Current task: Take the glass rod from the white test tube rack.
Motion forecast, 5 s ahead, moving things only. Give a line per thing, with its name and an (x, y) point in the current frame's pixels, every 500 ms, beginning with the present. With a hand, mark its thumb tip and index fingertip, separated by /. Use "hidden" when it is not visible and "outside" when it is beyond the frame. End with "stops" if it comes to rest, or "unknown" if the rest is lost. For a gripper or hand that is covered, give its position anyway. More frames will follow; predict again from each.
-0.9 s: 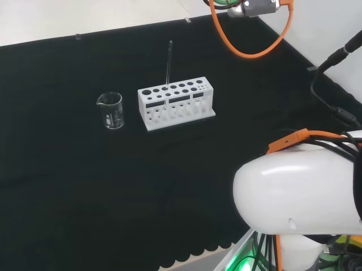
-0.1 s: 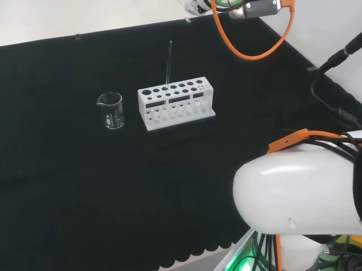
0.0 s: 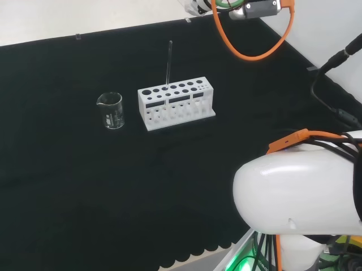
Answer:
robot hand: (188, 8)/(192, 0) (188, 12)/(184, 1) (185, 11)/(183, 1) (180, 8)/(181, 0) (175, 3)/(178, 0) (171, 2)/(175, 0) (165, 6)/(170, 0) (160, 11)/(164, 0) (157, 16)/(162, 1) (157, 24)/(162, 6) (159, 36)/(163, 19)

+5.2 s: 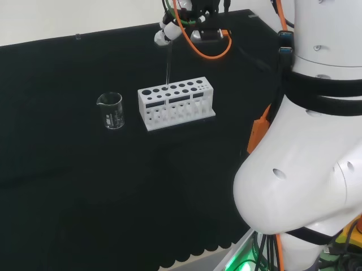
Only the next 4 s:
clear glass rod: (168, 77) (168, 77) (168, 77) (168, 77) (168, 74) (167, 67) (166, 59) (165, 46) (162, 44)
robot hand: (160, 40)/(163, 24) (163, 46)/(167, 32) (167, 52)/(169, 40) (168, 54)/(168, 44) (169, 51)/(167, 41) (169, 42)/(164, 31) (169, 33)/(162, 21) (167, 21)/(157, 7) (164, 19)/(154, 4)

